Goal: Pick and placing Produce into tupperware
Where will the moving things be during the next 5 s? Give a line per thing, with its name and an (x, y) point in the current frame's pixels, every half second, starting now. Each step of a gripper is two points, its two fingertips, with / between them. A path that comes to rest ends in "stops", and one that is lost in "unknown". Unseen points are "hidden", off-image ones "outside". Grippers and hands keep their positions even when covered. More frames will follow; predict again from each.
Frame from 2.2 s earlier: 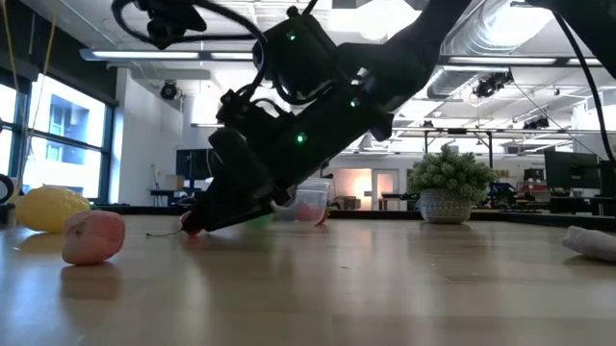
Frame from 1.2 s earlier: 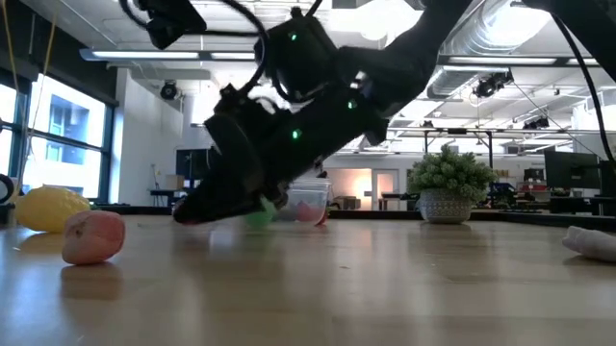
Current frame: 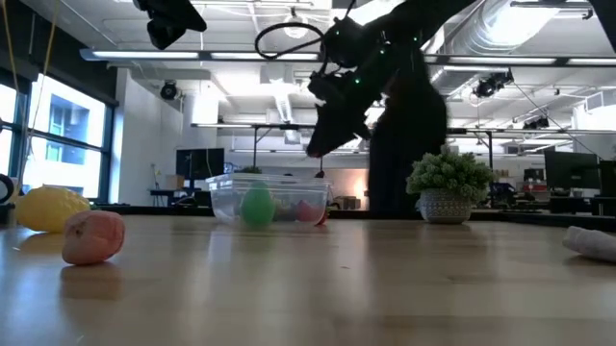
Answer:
red cherry with green stem: (315, 150) (307, 165) (299, 176) (290, 168) (283, 183) (276, 204) (271, 220) stops
green pear: (257, 206) (255, 206) (252, 206) (244, 205) (240, 205) (237, 205) stops
small round red fruit: (307, 211) (312, 212) (318, 213) (322, 214) stops
pale green round vegetable: (280, 207) (287, 207) (294, 208) (301, 208) stops
dark blackberry: (286, 214) (290, 215) (293, 217) (295, 220) stops
robot's right gripper: (308, 150)/(313, 154) (304, 178)/(309, 181) (294, 174)/(298, 179) (288, 167)/(291, 174) (285, 166)/(289, 173) (285, 167)/(292, 179) (302, 106)/(309, 114) (325, 160)/(338, 171) (326, 192)/(350, 206) (313, 201)/(338, 215) (306, 201)/(331, 212)

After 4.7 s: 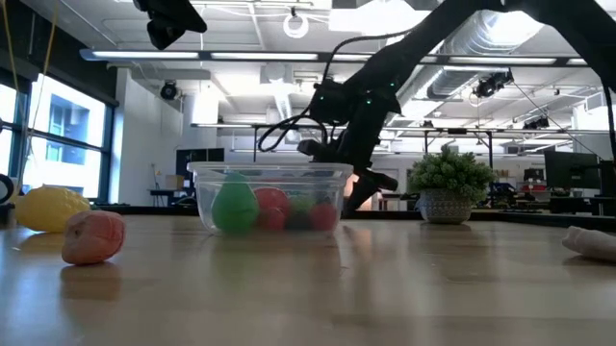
robot's right gripper: (315, 208)/(341, 219) (306, 200)/(329, 210) (297, 206)/(316, 215) (298, 218)/(313, 224) (291, 215)/(300, 219) (289, 213)/(295, 216) (285, 211)/(291, 213) (285, 211)/(296, 215) (278, 207)/(290, 212) stops

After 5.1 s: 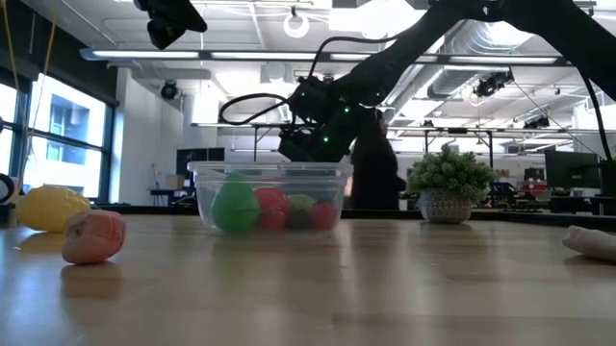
red strawberry with green leaves: hidden hidden hidden hidden hidden hidden hidden hidden hidden (292, 108) (282, 136)
robot's right gripper: (279, 208)/(291, 213) (279, 208)/(291, 213) (280, 209)/(292, 213) (280, 210)/(292, 214) (282, 214)/(293, 217) (279, 213)/(291, 216) (281, 213)/(289, 215) (279, 212)/(286, 214) (276, 197)/(282, 200) (287, 111)/(292, 115) (284, 48)/(286, 57)

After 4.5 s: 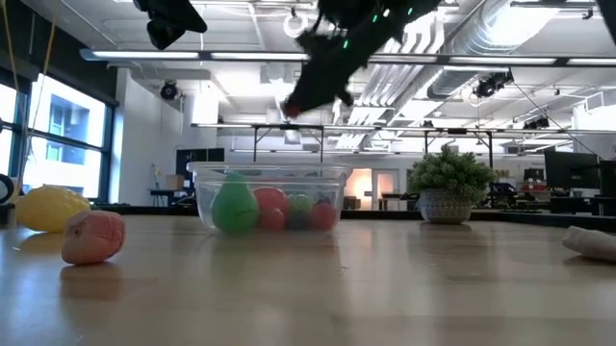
red strawberry with green leaves: (292, 108) (282, 136) (273, 164) (278, 174) (275, 203) stops
robot's right gripper: (287, 111)/(292, 115) (284, 48)/(286, 57) (269, 160)/(273, 165) (275, 164)/(281, 171) (271, 158)/(278, 167) (325, 21)/(327, 30) (441, 8)/(441, 9) outside (495, 52)/(495, 52) stops

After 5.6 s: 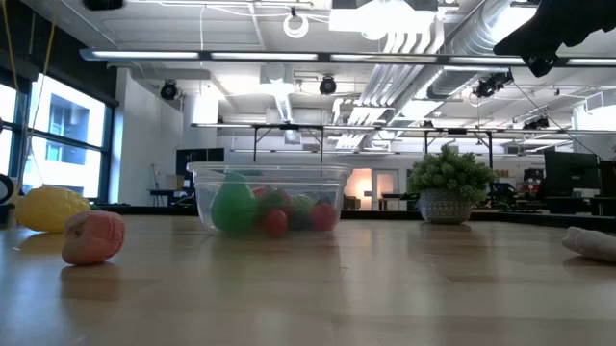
yellow lemon: (52, 210) (52, 210) (52, 210) (52, 210) (52, 210) (53, 210) (75, 210) stops
robot's left gripper: outside (84, 65)/(84, 65) (89, 122)/(89, 122) (58, 132)/(58, 132) (51, 156)/(64, 155) (47, 191)/(82, 189) (52, 209)/(93, 205) (68, 206)/(109, 204) (81, 211)/(118, 210) (73, 213)/(105, 213) (71, 222)/(98, 223)

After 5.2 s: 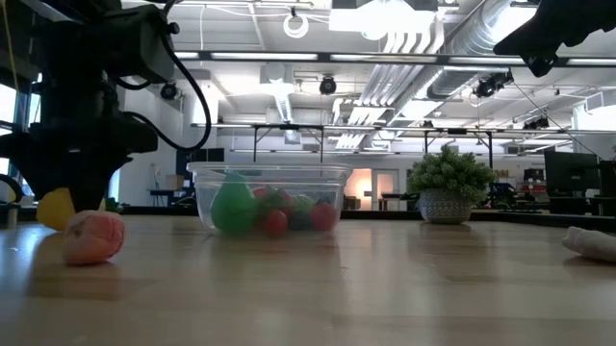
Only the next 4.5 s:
yellow lemon: (71, 210) (133, 178) (194, 146) (256, 114) (254, 148) (253, 175) (254, 178) (251, 188) stops
robot's left gripper: (73, 222)/(100, 223) (114, 192)/(139, 189) (214, 75)/(232, 64) (251, 125)/(268, 118) (255, 170)/(272, 168) (255, 181)/(273, 179) (255, 182)/(274, 179) (246, 181)/(270, 178) (237, 127)/(255, 115) (157, 87)/(175, 75)

